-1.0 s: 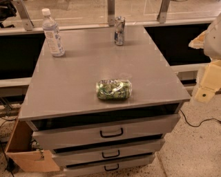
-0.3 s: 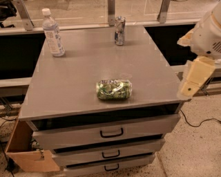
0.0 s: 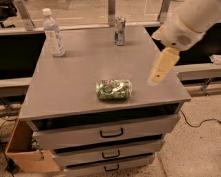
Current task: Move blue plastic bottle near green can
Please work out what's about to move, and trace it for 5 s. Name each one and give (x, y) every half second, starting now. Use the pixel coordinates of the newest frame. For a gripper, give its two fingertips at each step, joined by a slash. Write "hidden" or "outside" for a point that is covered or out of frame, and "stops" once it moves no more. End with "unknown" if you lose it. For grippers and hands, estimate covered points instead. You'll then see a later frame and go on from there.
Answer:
clear plastic water bottle: (53, 35) (53, 35) (53, 35) (53, 35) (53, 35) (53, 35) (53, 35) (52, 35) (49, 36) (55, 32) (62, 28)
robot gripper: (152, 83)/(153, 36) (122, 74)/(127, 32) (105, 71)/(112, 30) (88, 65)/(98, 27) (69, 57)/(83, 25) (54, 54)/(69, 25) (44, 49)/(58, 25) (39, 46)/(50, 28) (38, 40)/(45, 32) (44, 35)/(49, 29) (51, 31)/(56, 26)

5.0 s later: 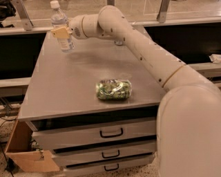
clear plastic water bottle: (62, 28) (74, 32) (87, 39) (98, 44) (107, 45) (108, 50) (109, 54) (107, 56) (106, 57) stops
robot gripper: (51, 31)/(56, 26) (64, 36)/(68, 30) (77, 42)/(81, 36) (88, 47)/(91, 40) (97, 49)/(100, 41) (97, 53)/(100, 45) (98, 57)/(101, 49) (96, 60)/(101, 50) (94, 63)/(100, 51) (94, 69)/(114, 49) (105, 71)/(128, 46)

